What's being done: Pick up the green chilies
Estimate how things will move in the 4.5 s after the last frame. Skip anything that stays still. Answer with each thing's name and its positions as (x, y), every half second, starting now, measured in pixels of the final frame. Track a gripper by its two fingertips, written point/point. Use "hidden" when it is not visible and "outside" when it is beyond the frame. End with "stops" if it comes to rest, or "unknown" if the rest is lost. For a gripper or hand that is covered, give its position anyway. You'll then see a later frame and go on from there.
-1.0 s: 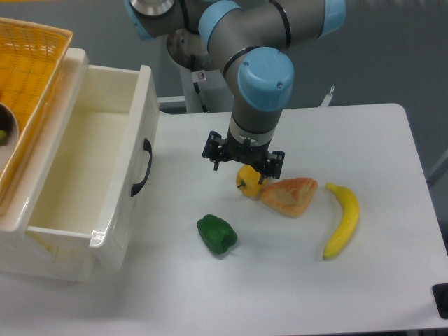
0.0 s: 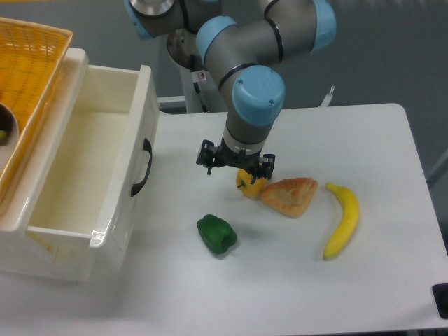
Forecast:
gripper: (249, 179)/(209, 170) (250, 190)/(211, 195) (244, 207)/(207, 217) (241, 217)/(206, 230) (239, 223)/(205, 238) (236, 227)/(202, 242) (235, 230)/(201, 244) (234, 229)/(200, 243) (224, 234)/(210, 240) (225, 230)/(212, 233)

